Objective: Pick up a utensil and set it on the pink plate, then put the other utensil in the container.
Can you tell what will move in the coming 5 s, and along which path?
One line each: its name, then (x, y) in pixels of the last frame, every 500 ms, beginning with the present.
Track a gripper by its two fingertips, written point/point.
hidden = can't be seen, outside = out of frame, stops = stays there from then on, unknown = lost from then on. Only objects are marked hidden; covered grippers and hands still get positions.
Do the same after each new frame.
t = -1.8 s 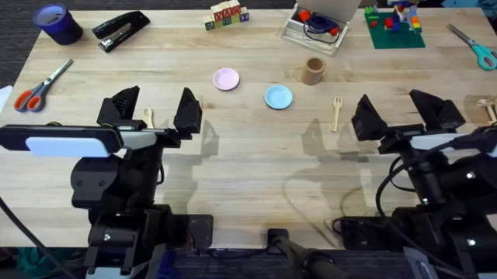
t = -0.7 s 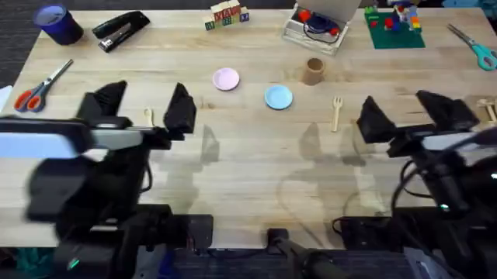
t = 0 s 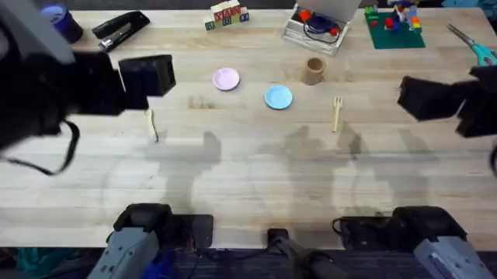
small wooden spoon: (151, 124) (151, 124) (151, 124) (151, 124) (151, 124) (151, 124) (151, 124) (152, 126) (152, 128) (149, 115) (167, 80)
left gripper: (109, 56)/(171, 57) (148, 33)/(171, 48) (126, 69)/(173, 71) (110, 103)/(174, 93) (116, 125)/(167, 107) (123, 126)/(166, 109) (131, 130)/(169, 115) (137, 129)/(163, 119) (144, 128)/(158, 123) (146, 114)/(153, 112) (165, 76)/(172, 76)
right gripper: (405, 78)/(471, 70) (417, 66)/(478, 43) (410, 69)/(467, 47) (405, 71)/(458, 51) stops

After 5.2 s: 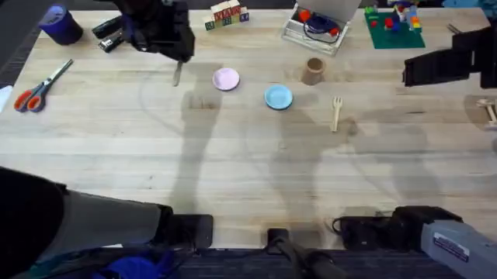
small wooden spoon: (181, 66) (204, 63) (212, 61) (222, 71) (223, 76) (224, 78) (224, 78) (224, 78) (224, 78) hidden hidden
left gripper: (179, 60)/(186, 61) (203, 59)/(210, 60) (210, 58)/(217, 59) (221, 71)/(227, 71) (221, 74)/(228, 76) (216, 74)/(236, 77) (208, 69)/(243, 76) (206, 65)/(243, 78) (209, 71)/(242, 93) (218, 73)/(248, 103) (231, 73)/(257, 109)

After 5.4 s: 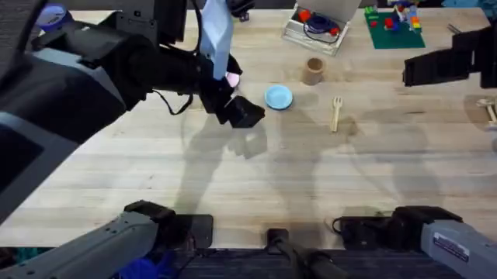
left gripper: (241, 72)/(264, 113) (251, 69)/(273, 108) (256, 71)/(277, 107) stops
right gripper: (405, 71)/(458, 51) (402, 73)/(459, 72) (394, 79)/(450, 90) (367, 91)/(415, 106) (339, 103)/(379, 116) (328, 107)/(366, 118) (326, 107)/(363, 118) (324, 108)/(360, 118) stops

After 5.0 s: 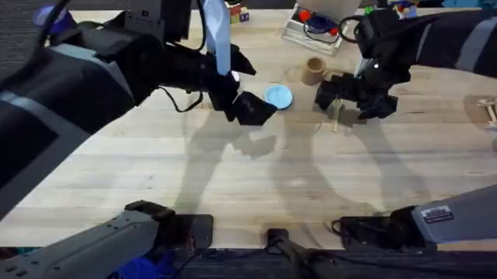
small wooden fork: (336, 114) (336, 114) (338, 113) (339, 112) (352, 109) (374, 67) (374, 51) (374, 36) (370, 25) (354, 27) (339, 30)
right gripper: (322, 109)/(359, 118) (322, 109)/(358, 118) (331, 109)/(349, 114) (336, 109)/(342, 112) (349, 101)/(356, 104) (370, 60)/(377, 62) (372, 41)/(377, 45) (373, 23)/(377, 27) (370, 10)/(374, 15) (354, 18)/(357, 23) (338, 27)/(339, 32)

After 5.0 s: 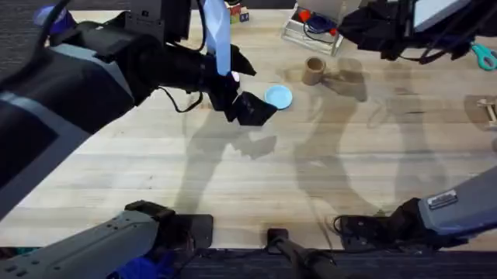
small wooden fork: (339, 30) (316, 37) (315, 40) (318, 39) (320, 39) (318, 42) (317, 45) (315, 52) (313, 59) (309, 64) (309, 64)
right gripper: (338, 27)/(339, 32) (315, 36)/(315, 40) (314, 38)/(314, 43) (316, 37)/(316, 42) (318, 37)/(318, 42) (317, 39)/(317, 44) (316, 42)/(316, 47) (315, 46)/(314, 54) (314, 50)/(312, 60) (312, 44)/(310, 69) (312, 41)/(310, 70)

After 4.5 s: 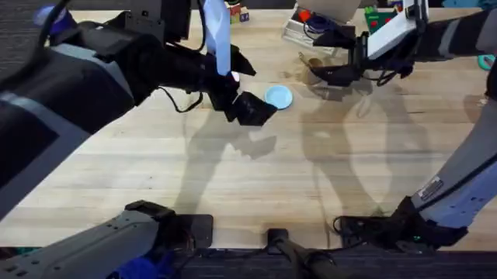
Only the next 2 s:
left gripper: (256, 74)/(277, 109) (256, 74)/(277, 109) (245, 73)/(270, 108) (233, 72)/(263, 107) (224, 71)/(258, 107)
right gripper: (312, 44)/(310, 69) (312, 41)/(310, 70) (330, 27)/(327, 52) (348, 13)/(344, 34) (362, 2)/(357, 19)

